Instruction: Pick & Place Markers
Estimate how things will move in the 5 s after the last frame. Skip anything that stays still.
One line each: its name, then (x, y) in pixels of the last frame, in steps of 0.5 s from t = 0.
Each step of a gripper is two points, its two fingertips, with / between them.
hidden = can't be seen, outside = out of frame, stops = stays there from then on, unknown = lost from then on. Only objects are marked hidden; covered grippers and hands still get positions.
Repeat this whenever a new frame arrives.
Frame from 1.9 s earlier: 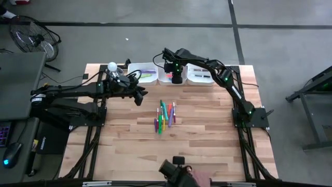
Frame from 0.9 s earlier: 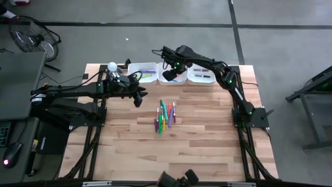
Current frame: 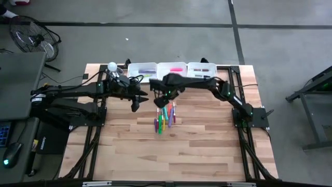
white marker with maroon cap: (174, 112) (174, 112) (174, 112) (175, 112) (176, 114) (180, 114) (191, 102) (197, 89) (199, 79) (200, 69) (201, 67)
robot's right gripper: (168, 101)/(171, 99) (173, 107)/(177, 104) (174, 113)/(178, 111) (173, 118)/(177, 116) (175, 117)/(177, 116) (181, 114)/(182, 114) (192, 103)/(193, 102) (200, 86)/(200, 85) (204, 76)/(204, 75) (200, 67)/(200, 67) (199, 67)/(199, 66)

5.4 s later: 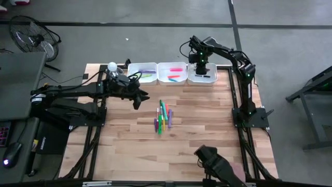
robot's left gripper: (148, 94)/(149, 98) (148, 93)/(150, 97) (149, 95)/(150, 99) (149, 97)/(149, 101) (145, 101)/(145, 105) (142, 103)/(143, 107) (142, 103)/(143, 107) (142, 103)/(142, 108) (141, 105)/(141, 109) stops
robot's right gripper: (199, 69)/(199, 68) (202, 71)/(201, 70) (201, 76)/(201, 73) (201, 79)/(204, 76) (194, 92)/(197, 90) (180, 104)/(184, 102) (171, 116)/(176, 114) (169, 121)/(174, 120) (171, 122)/(176, 121) (172, 121)/(176, 119) (173, 119)/(175, 117)

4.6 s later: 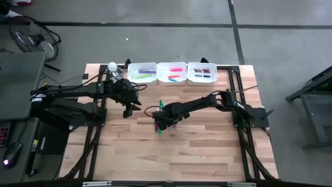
light purple marker: (171, 118) (171, 118) (175, 119) hidden (164, 94) (157, 92) (155, 92) (156, 91) (153, 79) (148, 70) (144, 66)
robot's left gripper: (141, 105)/(141, 109) (141, 105)/(140, 109) (141, 105)/(140, 109) (144, 103)/(144, 107) (153, 96)/(153, 100) (155, 89)/(154, 93) (157, 91)/(156, 93) (157, 90)/(157, 92) (154, 77)/(154, 78) (143, 61)/(144, 60) (145, 64)/(145, 63)
robot's right gripper: (172, 120)/(176, 118) (174, 118)/(175, 118) (179, 122)/(181, 121) (184, 115)/(185, 113) (170, 102)/(172, 100) (157, 98)/(159, 96) (156, 97)/(158, 95) (158, 98)/(160, 94) (184, 83)/(189, 77) (193, 69)/(199, 64) (198, 60)/(204, 56)

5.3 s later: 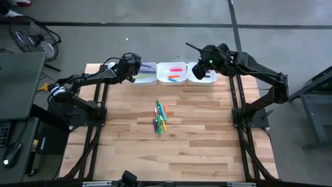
light purple marker: (142, 65) (140, 72) (142, 75) (143, 77) (144, 80) hidden hidden hidden (144, 81) stops
robot's left gripper: (141, 64)/(142, 62) (138, 71)/(138, 70) (141, 74)/(142, 72) (142, 74)/(143, 71) (151, 68)/(153, 65) (158, 76)/(160, 75) (157, 82)/(159, 84) (146, 86)/(148, 89) (137, 92)/(139, 96) (134, 94)/(135, 97) (134, 96)/(135, 99)
robot's right gripper: (198, 60)/(204, 55) (199, 59)/(205, 54) (199, 61)/(204, 55) (199, 61)/(204, 55) (202, 62)/(207, 56) (199, 67)/(203, 61) (188, 86)/(191, 81) (173, 93)/(177, 89) (167, 96)/(171, 92) (167, 106)/(171, 103) (165, 109)/(169, 105)

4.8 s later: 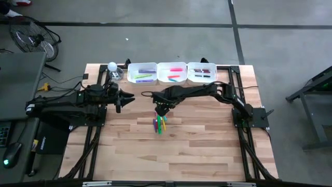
coral pink highlighter: hidden hidden (166, 111) (168, 110) (169, 110) (170, 109) (171, 109) (171, 108) hidden hidden (168, 90)
robot's left gripper: (134, 95)/(135, 99) (134, 96)/(135, 99) (134, 96)/(135, 99) (134, 96)/(135, 99) (134, 96)/(135, 99) (134, 96)/(135, 99) (134, 96)/(135, 99) (134, 96)/(135, 99) (134, 95)/(135, 98) (133, 93)/(135, 96) (132, 89)/(134, 91)
robot's right gripper: (166, 109)/(171, 105) (164, 109)/(169, 106) (164, 108)/(168, 105) (164, 110)/(168, 107) (167, 114)/(171, 110) (171, 116)/(174, 111) (171, 116)/(173, 112) (172, 114)/(173, 113) (174, 111)/(174, 110) (175, 104)/(175, 103) (172, 98)/(172, 98)

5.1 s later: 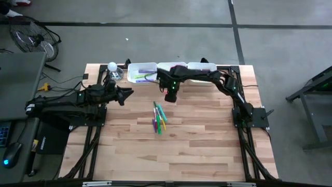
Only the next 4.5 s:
coral pink highlighter: (168, 90) (172, 75) (173, 74) (173, 76) (175, 73) hidden (176, 73) stops
robot's left gripper: (132, 88)/(133, 91) (132, 89)/(133, 90) (132, 88)/(133, 90) (132, 88)/(133, 89) (132, 88)/(133, 89) (133, 97)/(134, 99) (134, 104)/(134, 107) (133, 108)/(133, 111) stops
robot's right gripper: (171, 94)/(171, 94) (173, 77)/(173, 76) (174, 75)/(174, 75) (173, 78)/(173, 75) (170, 74)/(172, 70) (165, 85)/(168, 80) (166, 107)/(169, 104) (162, 118)/(167, 112) (162, 115)/(167, 109) (165, 117)/(171, 112)

